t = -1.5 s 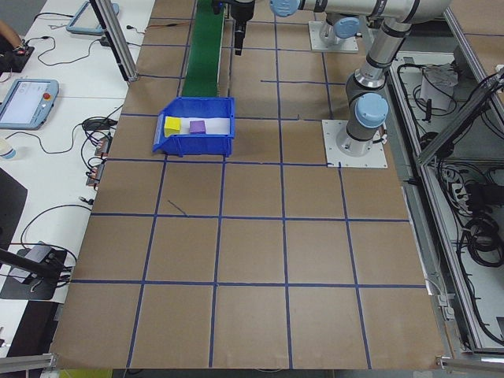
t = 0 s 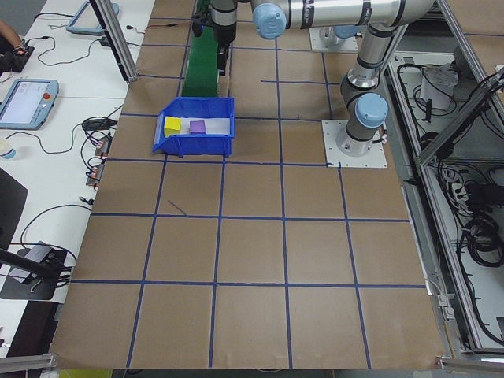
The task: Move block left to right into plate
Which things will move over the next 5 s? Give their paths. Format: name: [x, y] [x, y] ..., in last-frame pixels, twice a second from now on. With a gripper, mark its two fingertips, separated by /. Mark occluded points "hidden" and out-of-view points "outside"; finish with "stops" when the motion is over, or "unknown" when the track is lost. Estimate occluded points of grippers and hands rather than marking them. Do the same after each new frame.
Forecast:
yellow block: [172, 126] [172, 126] [172, 126] [172, 126] [173, 122] [178, 91] [193, 77] [199, 72] [199, 70] [199, 69] hidden
black gripper: [222, 76]/[222, 71] [193, 96]/[194, 89] [166, 116]/[168, 107] [166, 125]/[167, 117] [166, 129]/[168, 122] [171, 98]/[173, 91] [187, 83]/[188, 77] [189, 79]/[190, 73] [183, 82]/[185, 74] [179, 88]/[181, 80] [184, 113]/[185, 104]

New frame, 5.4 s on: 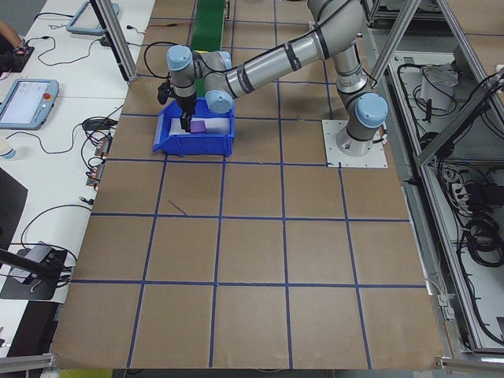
yellow block: hidden hidden hidden [203, 46] hidden hidden hidden hidden [206, 25] [206, 23] [207, 19]
purple block: [198, 128] [195, 127] [192, 125] [190, 124] [195, 96] [200, 77] [201, 80] [201, 76] [201, 71] [201, 67] [202, 62]
black gripper: [187, 132]/[187, 123] [186, 131]/[187, 123] [185, 130]/[186, 122] [184, 129]/[185, 122] [190, 101]/[191, 94] [194, 81]/[195, 75] [196, 85]/[197, 79] [208, 70]/[209, 64] [222, 55]/[222, 49] [230, 52]/[231, 48] [233, 53]/[233, 49]

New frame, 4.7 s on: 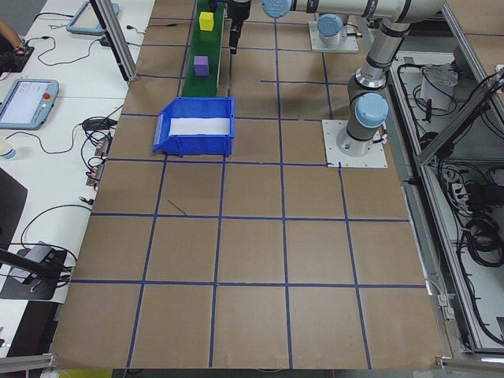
yellow block: [206, 21] [207, 17] [207, 14] [208, 10] [208, 6] hidden hidden hidden hidden hidden hidden
purple block: [202, 65] [202, 61] [203, 56] [203, 51] [204, 47] [204, 42] [205, 38] [205, 35] [206, 31] [206, 26] [207, 22]

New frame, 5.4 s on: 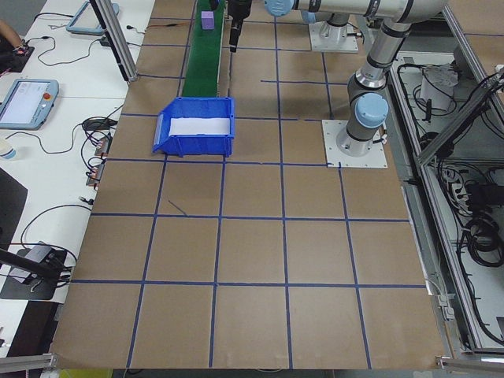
purple block: [208, 20] [208, 16] [209, 13] [209, 10] [209, 7] [210, 4] [210, 3] hidden hidden hidden hidden

